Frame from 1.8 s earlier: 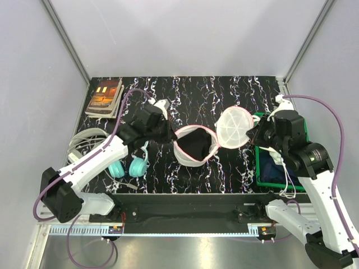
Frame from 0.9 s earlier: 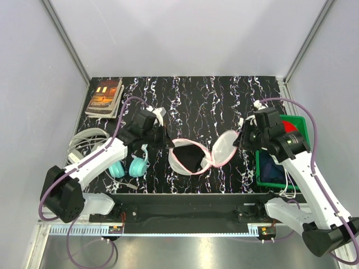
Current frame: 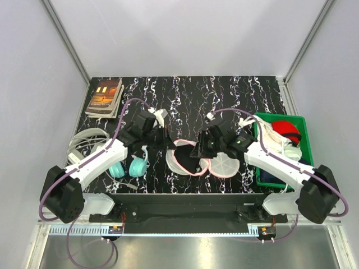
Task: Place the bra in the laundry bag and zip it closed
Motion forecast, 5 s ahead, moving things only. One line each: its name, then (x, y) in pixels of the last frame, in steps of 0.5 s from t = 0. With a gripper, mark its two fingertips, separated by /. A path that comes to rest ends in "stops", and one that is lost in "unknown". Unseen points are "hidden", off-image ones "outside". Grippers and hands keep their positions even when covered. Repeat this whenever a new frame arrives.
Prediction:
white mesh laundry bag with pink trim: (201, 159) (197, 155) (194, 153) (193, 152) (193, 152) (193, 151) (193, 149) (191, 143) (184, 134) (178, 134) (178, 136)
black bra: (188, 157) (186, 155) (185, 153) (185, 152) (184, 153) (183, 155) (182, 157) (180, 153) (172, 144) (167, 141) (168, 139)
robot's left gripper: (176, 147)/(176, 147) (175, 147)/(175, 147) (173, 146)/(173, 146) (173, 148)/(173, 148) (172, 148)/(173, 148) (181, 131)/(183, 131) (188, 155)/(188, 155) (183, 154)/(183, 154) (169, 144)/(175, 143) (159, 132)/(173, 131) (164, 137)/(176, 139)
robot's right gripper: (191, 155)/(195, 156) (179, 158)/(183, 159) (195, 152)/(209, 157) (216, 157)/(227, 167) (219, 156)/(221, 159) (220, 151)/(220, 151) (220, 149)/(220, 149) (220, 137)/(220, 137) (206, 131)/(206, 131) (189, 119)/(198, 124) (239, 115)/(254, 126)

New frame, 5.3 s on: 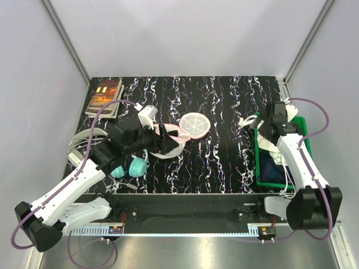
white bra: (267, 133) (267, 133) (267, 132) (262, 127) (247, 128) (221, 126) (205, 155) (212, 159) stops
robot's left gripper: (167, 140)/(178, 143) (168, 142)/(179, 144) (170, 144)/(182, 147) (170, 144)/(182, 146) (172, 143)/(183, 145) (173, 143)/(183, 145) (176, 146)/(185, 147) (196, 156)/(204, 158) (198, 161)/(207, 164) (199, 159)/(208, 161) (200, 159)/(209, 161)
robot's right gripper: (256, 127)/(272, 139) (261, 132)/(268, 137) (261, 131)/(261, 131) (278, 113)/(278, 113) (254, 118)/(254, 118) (223, 122)/(223, 122) (208, 162)/(208, 162) (216, 170)/(216, 170) (215, 165)/(224, 172) (221, 164)/(234, 173) (212, 162)/(224, 169)

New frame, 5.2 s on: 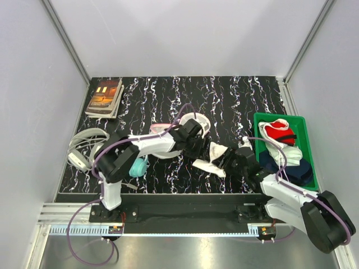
white mesh laundry bag with pink trim: (178, 136) (178, 136) (178, 136) (178, 136) (177, 139) (175, 140) (174, 140) (175, 141) (176, 141) (178, 142) (185, 143)
white bra: (213, 159) (215, 148) (205, 121) (190, 114) (175, 125) (168, 132) (167, 136) (170, 137) (171, 136) (172, 137) (175, 139)
robot's left gripper: (198, 158)/(209, 160) (159, 116)/(174, 115) (141, 126)/(156, 123) (145, 127)/(157, 126) (153, 126)/(153, 126) (157, 122)/(157, 122) (162, 121)/(166, 121) (166, 134)/(166, 134) stops
robot's right gripper: (213, 161)/(219, 165) (221, 154)/(221, 154) (209, 119)/(209, 119) (195, 117)/(195, 117) (179, 129)/(179, 129) (170, 140)/(170, 140) (166, 139)/(168, 140) (172, 141)/(181, 145) (200, 140)/(213, 147) (204, 138)/(210, 141) (221, 140)/(221, 140)

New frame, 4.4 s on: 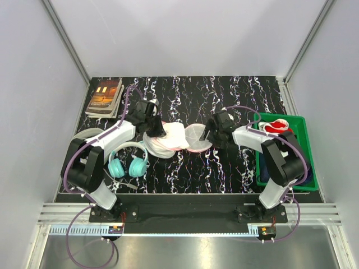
white mesh laundry bag with pink trim: (176, 141) (183, 143) (189, 144) (192, 145) (197, 142) (201, 141) (203, 142) (204, 142) (203, 144) (199, 145) (191, 144)
white bra: (171, 136) (174, 139) (178, 141) (181, 146) (184, 146) (186, 146) (189, 146) (191, 147) (191, 147) (191, 147) (190, 150)
robot's left gripper: (165, 134)/(165, 134) (165, 135)/(165, 135) (173, 136)/(176, 136) (186, 132)/(188, 132) (192, 149)/(192, 149) (193, 151)/(194, 151) (187, 148)/(195, 148) (185, 136)/(199, 142) (210, 141)/(226, 154) (214, 140)/(215, 140) (195, 139)/(195, 139)
robot's right gripper: (201, 139)/(213, 145) (219, 139)/(219, 139) (224, 146)/(224, 146) (226, 143)/(226, 143) (230, 133)/(230, 133) (235, 132)/(235, 132) (240, 137)/(240, 137) (233, 133)/(233, 133) (232, 136)/(232, 136) (226, 135)/(238, 140) (208, 150)/(220, 157)

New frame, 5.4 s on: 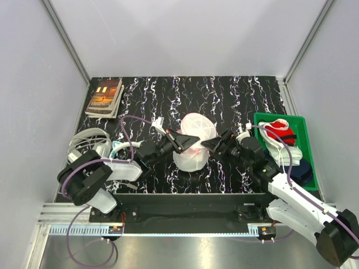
white mesh laundry bag with pink trim: (194, 143) (195, 147) (196, 145) (197, 148) (199, 151) (201, 151) stops
white bra: (191, 151) (192, 154) (194, 154) (195, 154) (197, 154) stops
robot's left gripper: (199, 137)/(199, 137) (200, 140)/(200, 140) (189, 138)/(197, 137) (177, 154)/(190, 157) (194, 160)/(200, 162) (200, 160)/(205, 160) (200, 158)/(206, 158) (200, 158)/(208, 158) (203, 156)/(206, 156) (203, 156)/(206, 156) (205, 159)/(208, 159)
robot's right gripper: (202, 143)/(210, 151) (202, 145)/(206, 149) (204, 146)/(204, 146) (205, 146)/(205, 146) (207, 146)/(207, 146) stops

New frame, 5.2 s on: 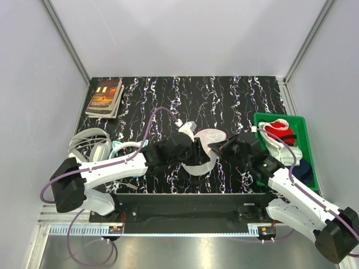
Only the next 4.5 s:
white bra: (200, 155) (200, 155) (200, 155) (200, 155) (200, 155) (200, 155) (200, 154) (201, 153) (204, 152) (207, 154)
robot's left gripper: (204, 159)/(209, 159) (203, 158)/(208, 158) (205, 160)/(209, 160) (206, 159)/(210, 158) (203, 157)/(209, 156) (203, 156)/(207, 155) (201, 153)/(204, 153) (201, 153)/(201, 153) (202, 157)/(202, 157) (212, 160)/(212, 160)
robot's right gripper: (210, 146)/(210, 146) (210, 146)/(210, 146) (210, 146)/(210, 146) (210, 145)/(210, 145) (210, 145)/(210, 145) (210, 145)/(210, 145) (209, 145)/(209, 145) (210, 145)/(210, 145) (209, 139)/(211, 140) (216, 153)/(223, 160)

